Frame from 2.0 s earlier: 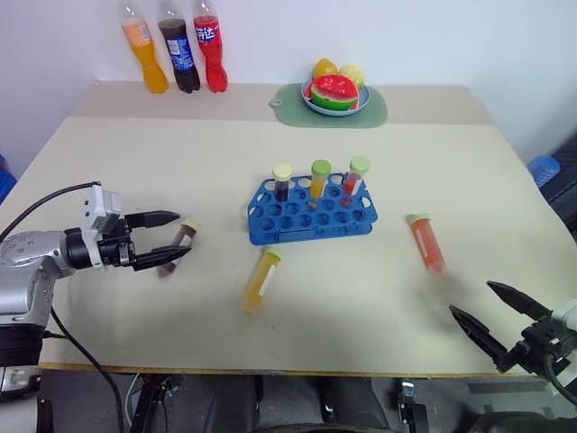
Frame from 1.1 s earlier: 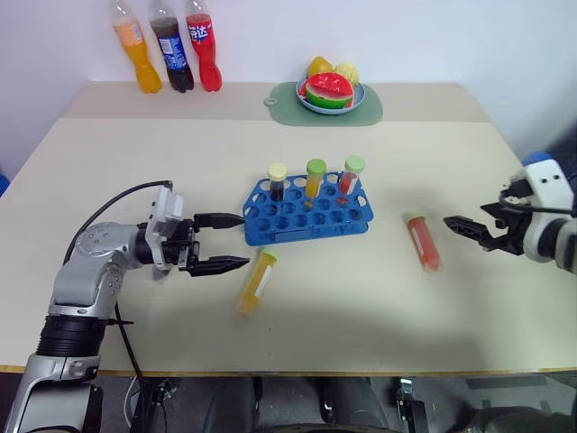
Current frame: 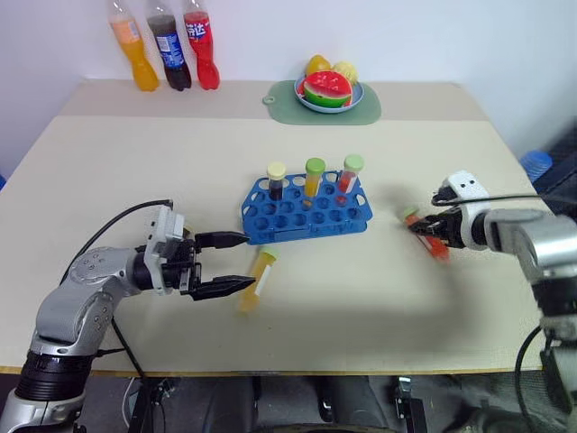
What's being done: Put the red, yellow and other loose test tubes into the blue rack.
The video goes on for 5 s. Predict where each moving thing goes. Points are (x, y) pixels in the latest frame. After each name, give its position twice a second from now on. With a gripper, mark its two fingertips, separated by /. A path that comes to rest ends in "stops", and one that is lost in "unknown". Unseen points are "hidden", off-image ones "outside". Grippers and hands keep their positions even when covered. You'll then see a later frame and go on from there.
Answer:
red test tube with green cap: (426, 235) (380, 179) (352, 187) (352, 189) (355, 189) (358, 195) (357, 205) stops
yellow test tube with green cap: (257, 281) (254, 281) (254, 281) (254, 281) (254, 281) (254, 281) (254, 281) (254, 281) (260, 280) (252, 274) (242, 268)
left gripper: (251, 237)/(256, 280) (252, 225)/(261, 262) (248, 222)/(258, 259) (244, 221)/(257, 257) (246, 218)/(258, 253) (243, 224)/(258, 256) (237, 230)/(257, 258) (220, 248)/(244, 264) (252, 245)/(261, 254) (252, 254)/(260, 262) (247, 254)/(254, 263)
right gripper: (408, 227)/(419, 221) (366, 169)/(387, 162) (339, 176)/(360, 170) (341, 180)/(361, 174) (347, 195)/(374, 180) (351, 203)/(377, 186) (352, 216)/(374, 196) (363, 268)/(378, 238) (364, 309)/(372, 273) (361, 311)/(369, 275) (358, 310)/(366, 274)

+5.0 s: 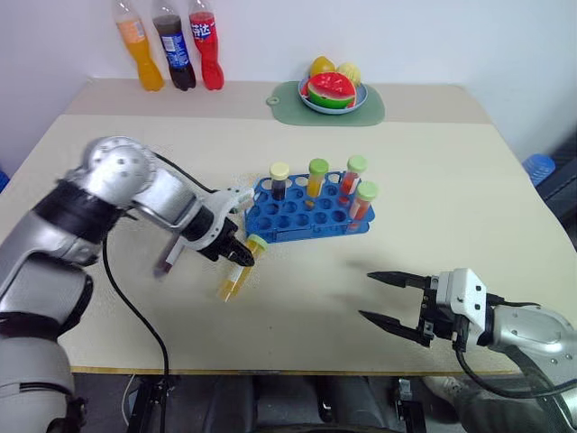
yellow test tube with green cap: (242, 268) (293, 215) (319, 190) (327, 202) (326, 207) (324, 207) (323, 207) (321, 207) (327, 207) stops
dark test tube with cream cap: (174, 248) (182, 245) hidden (178, 248) (176, 249) (174, 249) (173, 250) (180, 247) (223, 232) (276, 187) (287, 197)
left gripper: (247, 254)/(254, 263) (292, 207)/(301, 216) (317, 180)/(327, 192) (325, 193)/(335, 206) (282, 200)/(295, 216) (215, 209)/(225, 219) (176, 225)/(183, 230) (192, 229)/(197, 241) (229, 217)/(240, 226) (277, 167)/(289, 179) (288, 180)/(301, 192)
right gripper: (358, 310)/(366, 274) (354, 282)/(366, 250) (351, 247)/(371, 217) (351, 249)/(371, 220) (347, 250)/(367, 222) (340, 254)/(358, 226) (334, 258)/(350, 229) (336, 261)/(352, 234) (338, 256)/(355, 229) (346, 255)/(367, 230) (366, 262)/(389, 238)

